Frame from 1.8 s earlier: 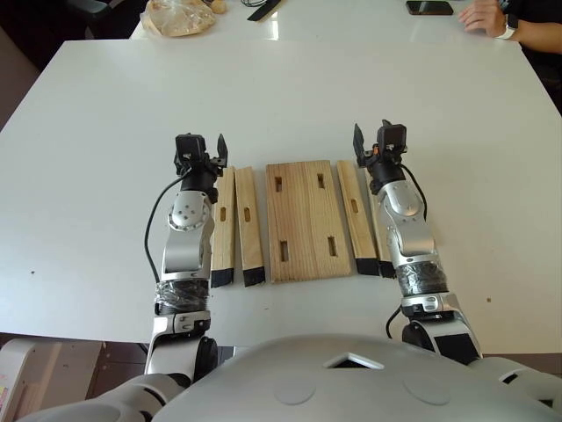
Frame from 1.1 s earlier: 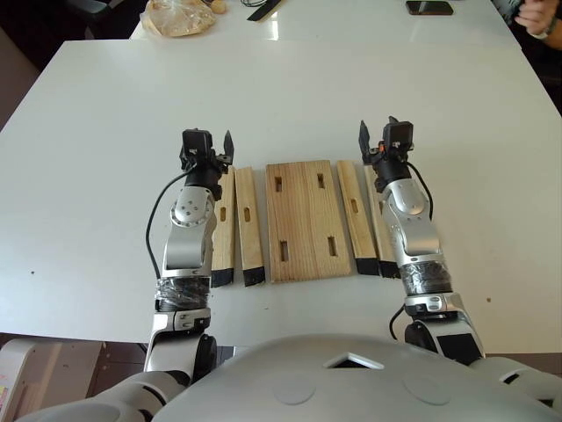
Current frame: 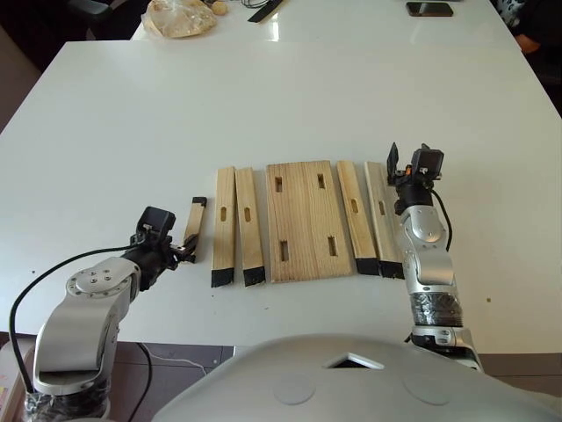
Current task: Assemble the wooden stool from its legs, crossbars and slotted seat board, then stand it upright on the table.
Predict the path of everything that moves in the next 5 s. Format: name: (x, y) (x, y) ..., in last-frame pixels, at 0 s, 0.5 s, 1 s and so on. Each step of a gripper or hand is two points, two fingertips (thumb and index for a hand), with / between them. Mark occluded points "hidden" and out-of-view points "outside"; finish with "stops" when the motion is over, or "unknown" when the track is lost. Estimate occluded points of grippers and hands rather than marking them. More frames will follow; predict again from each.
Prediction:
short wooden crossbar with two taped ends: (194, 229) (194, 201) (194, 174) (246, 135) (294, 125) (311, 158) (318, 176) (322, 190) (330, 177) (299, 164) (303, 200)
left gripper: (169, 234)/(197, 236) (175, 205)/(199, 206) (181, 176)/(201, 176) (234, 135)/(251, 143) (282, 122)/(296, 139) (300, 154)/(311, 174) (308, 171)/(317, 191) (313, 184)/(321, 205) (324, 169)/(329, 191) (294, 158)/(300, 174) (280, 104)/(285, 116)
right gripper: (394, 142)/(423, 143) (389, 138)/(417, 139) (383, 134)/(411, 134) (352, 142)/(365, 126) (329, 148)/(331, 120) (323, 159)/(320, 125) (315, 161)/(313, 143) (321, 181)/(320, 163) (341, 179)/(341, 159) (378, 164)/(378, 151) (380, 142)/(379, 132)

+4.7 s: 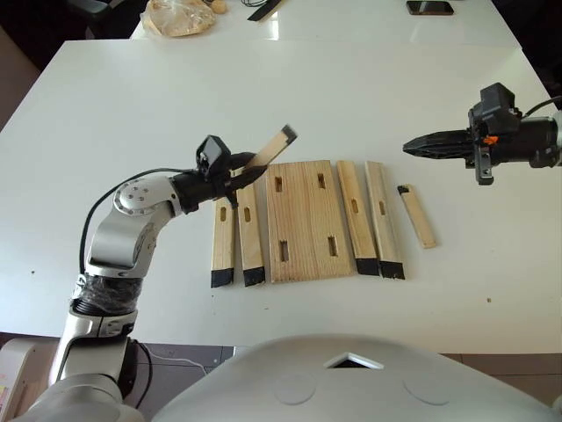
short wooden crossbar with two taped ends: (264, 157) (328, 228) (328, 228) (328, 228) (328, 228) (328, 228) (328, 228) (326, 222) (321, 213) (313, 117) (338, 63)
left gripper: (257, 155)/(268, 166) (296, 69)/(296, 82) (313, 95)/(337, 122) (302, 69)/(343, 72) (288, 123)/(324, 148) (314, 197)/(326, 235) (314, 209)/(327, 241) (310, 214)/(321, 239) (304, 212)/(310, 226) (289, 130)/(302, 144) (302, 94)/(317, 112)
right gripper: (403, 150)/(403, 146) (365, 136)/(364, 123) (354, 134)/(356, 117) (317, 82)/(333, 75) (367, 55)/(385, 51) (411, 40)/(431, 33) (394, 51)/(414, 43) (389, 55)/(408, 47) (389, 58)/(408, 49) (443, 26)/(451, 16) (400, 95)/(384, 76)

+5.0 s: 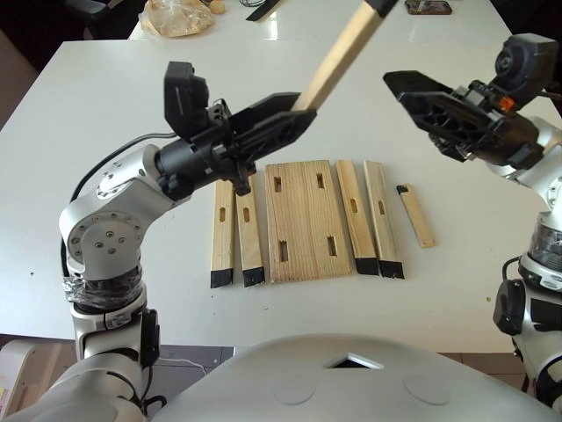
short wooden crossbar with two taped ends: (338, 63) (356, 112) (358, 134) (361, 142) (377, 138) (404, 177) (400, 191) (394, 190) (387, 188) (387, 190) (389, 197)
left gripper: (302, 94)/(317, 112) (317, 131)/(329, 153) (320, 148)/(330, 171) (319, 158)/(329, 183) (306, 164)/(318, 189) (300, 170)/(313, 193) (302, 171)/(315, 193) (306, 172)/(318, 195) (311, 179)/(323, 202) stops
right gripper: (400, 95)/(384, 76) (370, 115)/(355, 88) (361, 130)/(350, 105) (359, 140)/(353, 121) (370, 138)/(369, 120) (397, 181)/(396, 165) (393, 196)/(392, 180) (385, 196)/(383, 181) (377, 193)/(375, 178) (377, 199)/(375, 184) (375, 216)/(373, 198)
human hand: outside outside outside outside outside outside (432, 2)/(425, 12) (433, 0)/(429, 2) (430, 0)/(425, 2) (437, 0)/(432, 3) (441, 0)/(437, 3)

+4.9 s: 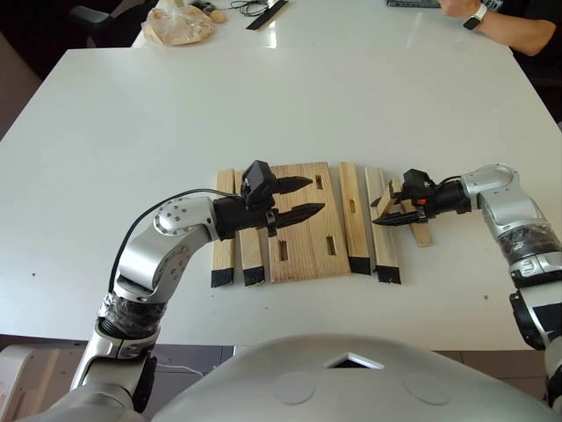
short wooden crossbar with two taped ends: (388, 199) (392, 189) (392, 189) (392, 189) (396, 190) (398, 189) (396, 186) (389, 179) (389, 179) (396, 177) (410, 112)
pale wooden stool leg: (382, 225) (383, 216) (383, 216) (383, 216) (384, 216) (384, 216) (384, 213) (385, 205) (385, 205) (384, 206) (368, 145)
left gripper: (313, 181)/(325, 205) (309, 178)/(321, 202) (307, 171)/(320, 193) (306, 173)/(319, 195) (306, 175)/(319, 196) (306, 176)/(319, 198) (303, 184)/(317, 204) (298, 192)/(312, 211) (294, 187)/(309, 205) (293, 189)/(309, 206) (291, 154)/(309, 171)
right gripper: (372, 222)/(371, 205) (384, 193)/(385, 170) (344, 108)/(350, 75) (337, 167)/(342, 140) (351, 175)/(350, 143) (364, 238)/(356, 206) (380, 261)/(374, 231) (398, 229)/(400, 195) (380, 227)/(400, 211) (385, 232)/(407, 212) (382, 189)/(402, 170)
human hand: (443, 0)/(438, 3) (436, 0)/(431, 4) (433, 4)/(420, 15) (433, 10)/(421, 19) (445, 2)/(440, 7) (450, 1)/(445, 5) (437, 4)/(425, 6) (429, 9)/(414, 13) (450, 4)/(445, 8) (445, 5)/(437, 11) (451, 8)/(443, 14)

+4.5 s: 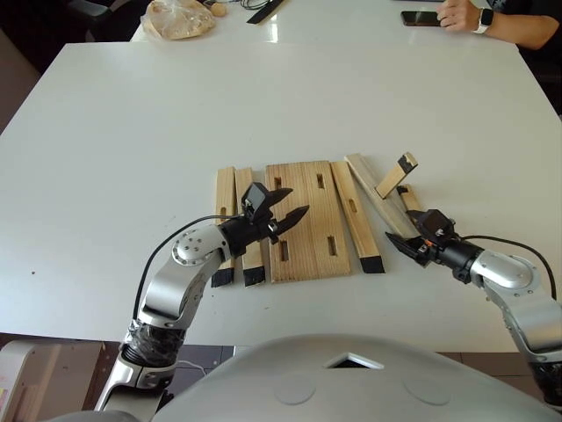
short wooden crossbar with two taped ends: (396, 177) (410, 112) (423, 47) (435, 42) (406, 99) (399, 116) (374, 112) (318, 196) (304, 210) (292, 212) (293, 202)
pale wooden stool leg: (384, 206) (368, 145) (353, 84) (346, 85) (320, 142) (319, 159) (302, 156) (245, 211) (237, 221) (231, 220) (233, 207)
slotted wooden seat board: (306, 221) (303, 224) (300, 227) (300, 227) (300, 227) (300, 227) (300, 227) (301, 224) (301, 217) (300, 215) (300, 210)
left gripper: (293, 189)/(309, 206) (291, 154)/(309, 171) (288, 119)/(309, 136) (325, 93)/(341, 124) (333, 112)/(347, 143) (332, 146)/(340, 170) (312, 142)/(321, 164) (252, 204)/(268, 228) (249, 210)/(258, 239) (247, 209)/(251, 236) (246, 196)/(252, 224)
right gripper: (385, 232)/(407, 212) (382, 189)/(402, 170) (379, 147)/(397, 127) (398, 162)/(404, 134) (372, 200)/(375, 171) (376, 212)/(376, 181) (387, 210)/(380, 178) (402, 203)/(405, 177) (398, 207)/(401, 180) (396, 208)/(400, 182) (391, 212)/(394, 186)
human hand: (445, 5)/(437, 11) (451, 8)/(443, 14) (457, 11)/(450, 17) (542, 44)/(539, 57) (534, 75)/(541, 90) outside outside outside outside outside outside

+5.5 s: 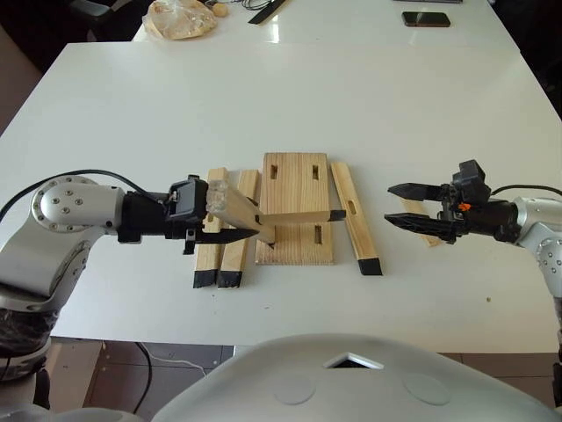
short wooden crossbar with two taped ends: (301, 218) (304, 202) stops
pale wooden stool leg: (242, 214) (247, 201) stops
wooden stool leg: (211, 228) (210, 229) (210, 229) (210, 229) (201, 224) (176, 153) (215, 55) (376, 55) (396, 79) (397, 85) (398, 90)
slotted wooden seat board: (295, 209) (300, 199) stops
left gripper: (258, 204)/(260, 232) (237, 193)/(252, 224) (201, 210)/(222, 229) (194, 229)/(220, 242) (178, 236)/(203, 247) (159, 174)/(183, 179) (180, 93)/(208, 107) (302, 88)/(326, 128) (316, 114)/(334, 155) (315, 118)/(331, 158) (316, 120)/(332, 161)
right gripper: (385, 216)/(388, 189) (382, 223)/(386, 197) (393, 244)/(402, 219) (395, 244)/(407, 222) (393, 246)/(405, 223) (408, 203)/(421, 179) (426, 133)/(430, 97) (403, 90)/(380, 24) (390, 98)/(383, 43) (384, 121)/(396, 82) (385, 126)/(397, 87)

